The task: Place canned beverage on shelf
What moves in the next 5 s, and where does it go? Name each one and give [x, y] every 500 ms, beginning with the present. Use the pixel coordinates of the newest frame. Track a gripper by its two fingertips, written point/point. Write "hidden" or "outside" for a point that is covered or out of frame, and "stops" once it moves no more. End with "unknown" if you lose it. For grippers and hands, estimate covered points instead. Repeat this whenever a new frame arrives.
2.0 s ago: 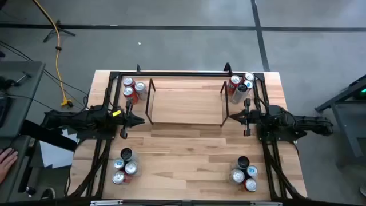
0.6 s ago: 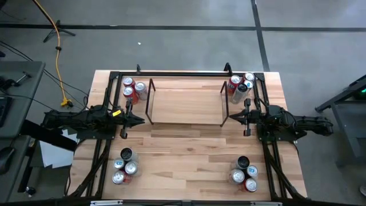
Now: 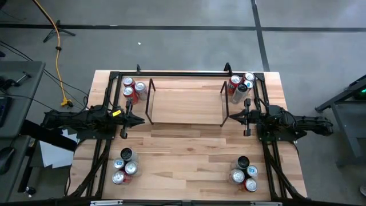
robot's left gripper: [144, 121]/[144, 121] [144, 121]/[144, 121] [144, 121]/[144, 121] [144, 121]/[144, 121] [143, 120]/[143, 120] [132, 99]/[132, 100] [137, 81]/[141, 88] [124, 78]/[135, 80] [120, 88]/[131, 89] [122, 90]/[133, 90] [121, 91]/[132, 90]

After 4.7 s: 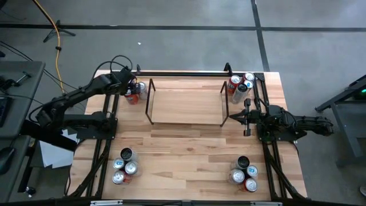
red soda can: [131, 96] [130, 96] [130, 96] [130, 96] [128, 96] [124, 85] [146, 78] [165, 79] [165, 88] [166, 92] [166, 92]
robot's left gripper: [123, 91]/[133, 91] [122, 90]/[132, 90] [122, 92]/[133, 91] [123, 92]/[133, 91] [121, 92]/[129, 92] [118, 82]/[126, 81] [138, 64]/[145, 66] [162, 72]/[167, 79] [165, 80]/[168, 88] [165, 85]/[169, 92] [166, 85]/[169, 92]

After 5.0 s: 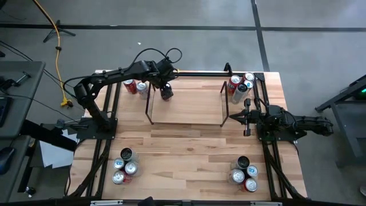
robot's left gripper: [166, 85]/[169, 92] [168, 85]/[172, 92] [168, 85]/[172, 92] [167, 84]/[173, 93] [170, 77]/[176, 86] [165, 76]/[174, 82] [162, 80]/[173, 83] [161, 84]/[172, 86] [163, 88]/[174, 89] stops

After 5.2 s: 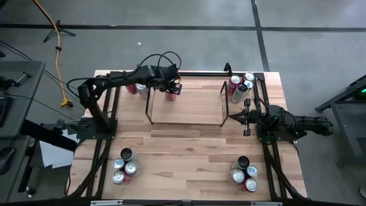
red soda can: [170, 93] [170, 93] [169, 93] [170, 93] [170, 93] [170, 93] [170, 93] [170, 92] [168, 97] [164, 101] [161, 106]
robot's left gripper: [165, 88]/[172, 90] [165, 88]/[171, 90] [164, 86]/[173, 91] [168, 79]/[176, 85] [168, 80]/[166, 91] [171, 82]/[169, 92] [172, 84]/[170, 94] [170, 84]/[171, 91] [160, 87]/[165, 92] [159, 95]/[166, 100] [155, 101]/[162, 105]

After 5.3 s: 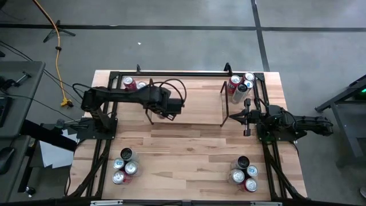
robot's left gripper: [156, 105]/[163, 109] [149, 106]/[157, 108] [151, 106]/[158, 109] [150, 105]/[158, 109] [150, 105]/[158, 110] [149, 105]/[159, 110] [149, 104]/[159, 111] [155, 91]/[165, 100] [149, 86]/[159, 96] [150, 79]/[155, 90] [149, 76]/[153, 87]
robot's right gripper: [229, 116]/[229, 116] [229, 116]/[229, 116] [229, 116]/[229, 116] [229, 116]/[229, 116] [229, 116]/[229, 116] [229, 116]/[229, 116] [229, 116]/[229, 116] [229, 116]/[229, 116] [229, 116]/[229, 116] [230, 113]/[230, 113] [250, 90]/[250, 90]

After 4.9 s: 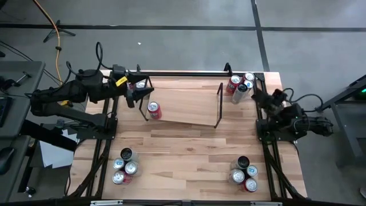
red soda can: [154, 110] [154, 110] [154, 110] [155, 111] [160, 112] [164, 112] [164, 112] [164, 112] [163, 112] stops
wooden shelf with black handles: [182, 105] [182, 105] [182, 105] [183, 105] [188, 105] [191, 105] stops
robot's left gripper: [149, 76]/[153, 87] [148, 75]/[153, 86] [148, 74]/[152, 86] [147, 73]/[152, 85] [146, 72]/[152, 84] [146, 72]/[152, 83] [146, 72]/[152, 83] [146, 69]/[151, 80] [146, 68]/[151, 79] [146, 68]/[151, 79] [148, 75]/[151, 89]
robot's right gripper: [255, 88]/[255, 88] [214, 93]/[214, 93] [211, 106]/[211, 106] [216, 115]/[216, 115] [224, 112]/[224, 112] [229, 108]/[229, 108] [186, 108]/[186, 108] [173, 115]/[173, 115] [170, 113]/[170, 113] [167, 111]/[167, 111] [185, 103]/[185, 103]

